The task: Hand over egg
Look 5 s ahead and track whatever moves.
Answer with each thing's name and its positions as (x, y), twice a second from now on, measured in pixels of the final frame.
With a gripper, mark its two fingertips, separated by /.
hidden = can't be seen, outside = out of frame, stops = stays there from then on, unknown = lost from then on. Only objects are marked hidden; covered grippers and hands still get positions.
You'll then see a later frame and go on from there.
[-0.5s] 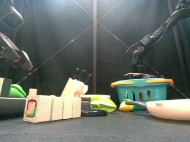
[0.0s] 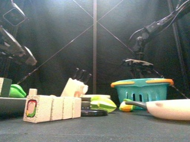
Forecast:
brown egg: hidden hidden hidden (135, 60) (141, 64) (146, 68) (142, 69) (140, 69) (140, 71) (139, 72) (138, 73)
left gripper: (36, 62)/(34, 65) (58, 60)/(56, 64) (80, 57)/(78, 62) (99, 56)/(97, 62) (108, 57)/(104, 62) (117, 58)/(111, 63) (122, 53)/(116, 65) (126, 55)/(120, 69) (131, 59)/(125, 73) (135, 61)/(130, 76) (139, 63)/(134, 78)
right gripper: (137, 85)/(146, 85) (135, 75)/(143, 76) (133, 65)/(141, 68) (132, 58)/(139, 62) (139, 62)/(143, 64) (146, 67)/(147, 65) (143, 69)/(143, 65) (142, 70)/(140, 66) (141, 72)/(139, 67) (141, 73)/(139, 68) (140, 75)/(138, 69)

